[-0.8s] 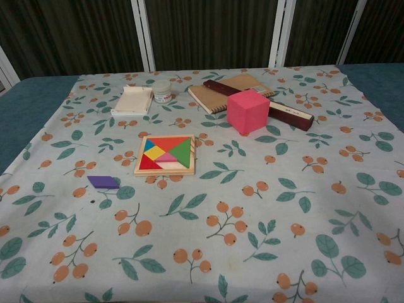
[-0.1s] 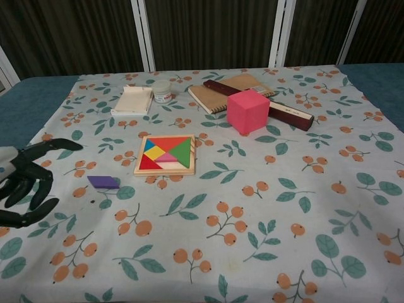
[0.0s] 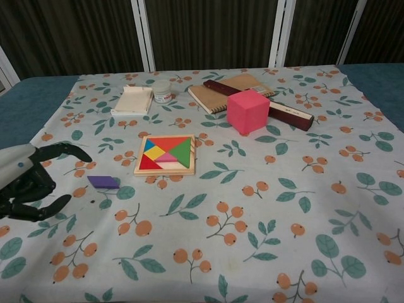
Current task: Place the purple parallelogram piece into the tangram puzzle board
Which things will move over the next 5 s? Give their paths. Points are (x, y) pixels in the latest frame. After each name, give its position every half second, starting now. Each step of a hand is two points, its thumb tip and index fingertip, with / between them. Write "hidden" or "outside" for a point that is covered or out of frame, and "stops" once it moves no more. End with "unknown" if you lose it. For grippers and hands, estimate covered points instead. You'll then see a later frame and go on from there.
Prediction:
purple parallelogram piece: (104, 182) (104, 182) (104, 182) (104, 182) (108, 175) (142, 154) (168, 153) (173, 156) (171, 163) stops
robot hand: (70, 196)/(92, 160) (100, 186)/(110, 162) (98, 187)/(106, 170) (100, 188)/(105, 176) (105, 182)/(109, 169) (139, 161)/(142, 148) (165, 159)/(166, 147) (171, 162)/(171, 151) (169, 165)/(171, 154) (172, 162)/(175, 144) outside

